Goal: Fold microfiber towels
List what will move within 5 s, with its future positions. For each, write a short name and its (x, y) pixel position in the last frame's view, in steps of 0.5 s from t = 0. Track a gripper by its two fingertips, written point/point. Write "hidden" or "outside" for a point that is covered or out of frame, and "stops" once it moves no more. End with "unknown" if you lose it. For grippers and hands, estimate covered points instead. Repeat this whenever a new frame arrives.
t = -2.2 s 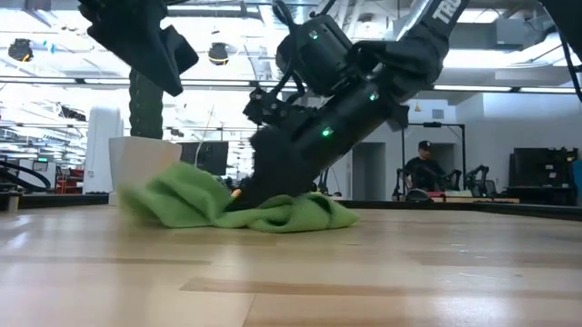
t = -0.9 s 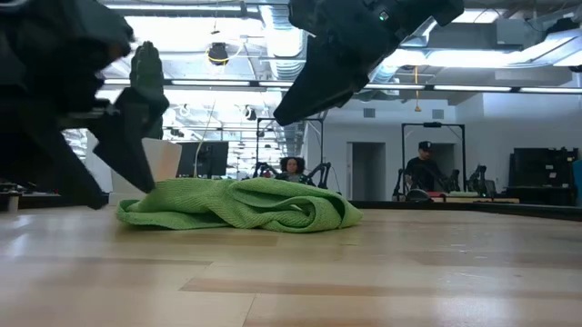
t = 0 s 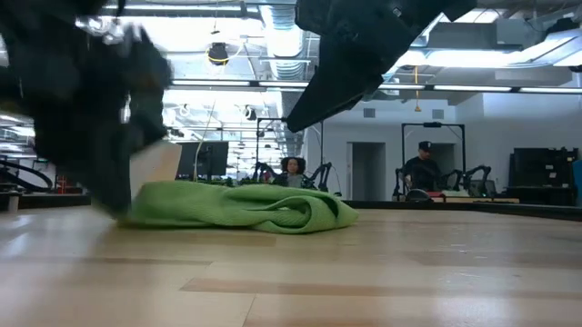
green microfiber towel: (236, 207) (209, 174) (182, 140) (176, 114) (84, 118) (188, 121) (228, 150) (203, 187) (184, 201) (182, 204) (188, 196)
robot's left gripper: (122, 212)/(122, 212) outside outside outside outside outside outside (44, 75)/(44, 75) outside outside outside
robot's right gripper: (290, 124)/(290, 129) (293, 103)/(290, 111) (254, 50)/(254, 64) outside/(221, 8) (216, 6)/(219, 21) (220, 2)/(223, 19) outside/(275, 15) (246, 140)/(251, 142) (238, 197)/(242, 191) (281, 185)/(280, 180) (280, 181)/(280, 180)

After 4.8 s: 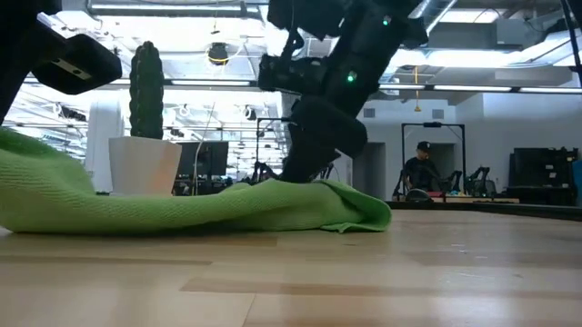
green microfiber towel: (182, 204) (198, 184) (253, 123) (223, 203) (214, 211) (224, 187) (247, 142) (269, 98) (270, 119) (240, 160) (236, 184)
robot's left gripper: outside (78, 123)/(78, 123) outside (48, 104)/(48, 104) (1, 179)/(1, 179) outside (33, 117)/(33, 117) outside (155, 5)/(155, 5) outside (32, 93)/(32, 93)
robot's right gripper: (280, 191)/(281, 187) (298, 110)/(298, 110) (354, 42)/(354, 41) (385, 150)/(384, 147) (359, 181)/(366, 171) (350, 200)/(353, 198) (357, 116)/(358, 116) (400, 45)/(400, 45) (392, 33)/(392, 33) (455, 82)/(455, 83) (434, 141)/(434, 140)

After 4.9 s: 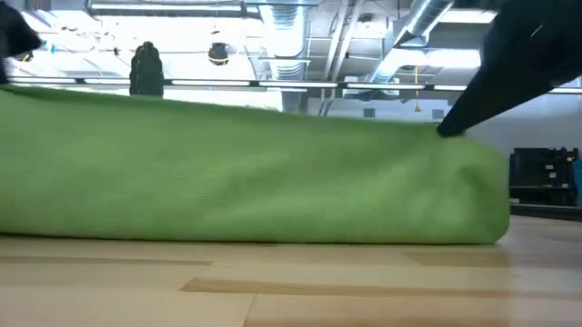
green microfiber towel: (236, 182) (232, 193) (230, 207) (229, 219) stops
robot's left gripper: outside (69, 132)/(69, 132) (83, 141)/(83, 141) (103, 134)/(99, 138) (86, 135)/(80, 134) (88, 130)/(90, 118) (74, 161)/(77, 150) (71, 172)/(75, 163) (63, 191)/(65, 186) (63, 191)/(66, 186) (57, 206)/(60, 205)
robot's right gripper: (445, 132)/(445, 132) (401, 159)/(401, 159) (401, 165)/(403, 163) (399, 170)/(404, 161) (400, 207)/(403, 203) (412, 184)/(421, 187) (408, 181)/(423, 185) stops

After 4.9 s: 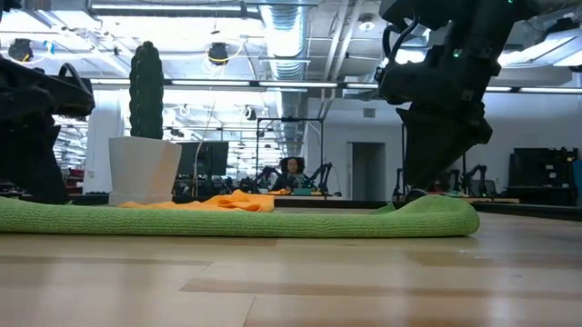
green microfiber towel: (229, 219) (229, 219) (229, 219) (228, 218) (228, 218) (229, 219) (229, 219) (229, 215) (229, 210) (229, 205) (226, 213)
robot's left gripper: (58, 205)/(60, 204) (67, 202)/(68, 201) (68, 201)/(68, 201) (67, 202)/(67, 202) (62, 204)/(62, 204) (64, 203)/(64, 203) (67, 202)/(67, 202) (69, 200)/(69, 200) (74, 174)/(74, 174) (81, 167)/(81, 167) (89, 171)/(89, 171)
robot's right gripper: (407, 184)/(419, 187) (406, 184)/(420, 187) (418, 209)/(436, 212) (404, 205)/(418, 209) (404, 203)/(423, 209) (399, 174)/(419, 185) (398, 197)/(418, 208) (406, 204)/(408, 205) (403, 188)/(404, 189) (395, 181)/(396, 181) (392, 205)/(396, 205)

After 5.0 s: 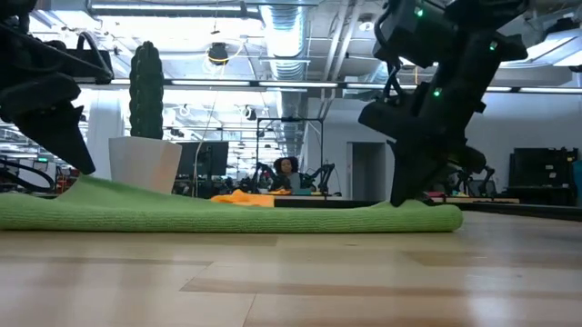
robot's left gripper: (89, 171)/(89, 171) (97, 157)/(101, 158) (113, 156)/(113, 155) (68, 238)/(68, 238) (10, 246)/(10, 246) (18, 232)/(18, 232) (36, 211)/(36, 211) (32, 169)/(32, 169) outside outside outside
robot's right gripper: (392, 205)/(396, 205) (389, 184)/(404, 185) (371, 175)/(383, 181) (407, 199)/(409, 200) (365, 185)/(368, 185) (373, 201)/(375, 201) (401, 199)/(402, 200) (417, 231)/(418, 231) (405, 209)/(406, 209) (436, 214)/(437, 214) (424, 169)/(425, 170)

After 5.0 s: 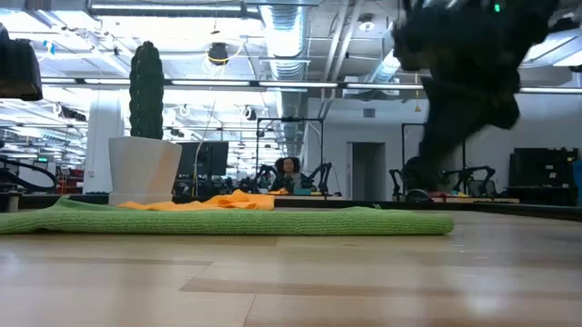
robot's left gripper: outside outside (64, 134)/(55, 116) (81, 176)/(85, 169) (139, 39)/(136, 15) (160, 33)/(162, 11) (167, 48)/(169, 27) (169, 50)/(170, 31) (170, 48)/(171, 28) (168, 49)/(168, 28) (116, 87)/(110, 58)
robot's right gripper: (424, 169)/(425, 170) (396, 153)/(398, 153) (380, 176)/(385, 176) (380, 199)/(385, 199) (347, 74)/(351, 81) (358, 98)/(361, 103) (343, 60)/(345, 69) (340, 61)/(343, 71) (343, 59)/(345, 69) (340, 62)/(342, 72) (323, 123)/(327, 130)

